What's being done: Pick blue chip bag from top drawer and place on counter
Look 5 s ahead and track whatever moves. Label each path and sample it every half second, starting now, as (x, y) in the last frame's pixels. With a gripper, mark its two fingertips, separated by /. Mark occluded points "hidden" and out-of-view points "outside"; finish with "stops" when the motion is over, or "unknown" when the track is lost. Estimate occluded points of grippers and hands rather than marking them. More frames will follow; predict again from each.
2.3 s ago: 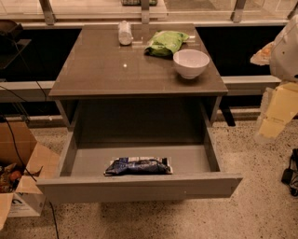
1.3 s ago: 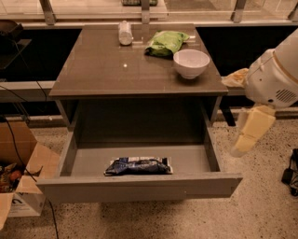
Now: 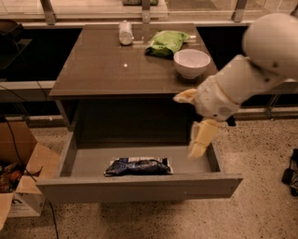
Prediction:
blue chip bag: (138, 169) (138, 169) (138, 169) (138, 169) (138, 169) (138, 170) (138, 170) (138, 171) (137, 169) (133, 165) (132, 163)
robot gripper: (175, 98)/(192, 157) (163, 109)/(180, 163) (153, 118)/(164, 167) (151, 127)/(161, 172) (154, 133)/(163, 174) (152, 143)/(162, 175) (152, 153)/(162, 175) (151, 158)/(159, 176) (149, 162)/(152, 167) (145, 152)/(148, 156) (143, 149)/(146, 152)

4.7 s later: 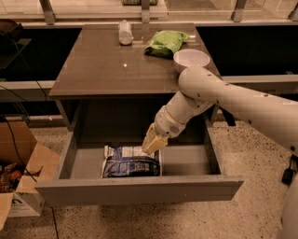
blue chip bag: (132, 163) (132, 163) (132, 163) (132, 163) (132, 163) (132, 163) (132, 163) (132, 163) (131, 163) (131, 159) (134, 139)
robot gripper: (144, 149)/(146, 152) (142, 144)/(147, 157) (139, 133)/(148, 167) (138, 125)/(146, 171) (139, 118)/(144, 165) (139, 127)/(141, 166) (138, 142)/(139, 163) (137, 151)/(138, 162) (136, 151)/(138, 159) (137, 146)/(139, 151) (140, 123)/(143, 130)

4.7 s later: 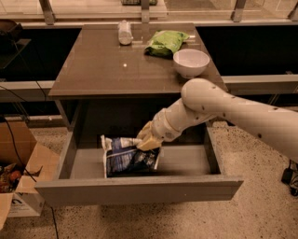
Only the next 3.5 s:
blue chip bag: (131, 155) (136, 131) (135, 97) (129, 82) (126, 68) (124, 55) (122, 42) (123, 43)
robot gripper: (137, 142)/(139, 148) (142, 114)/(145, 121) (142, 76)/(146, 84) (134, 60)/(137, 67) (130, 46)/(134, 54) (129, 35)/(132, 42) (127, 23)/(130, 29) (126, 23)/(129, 30)

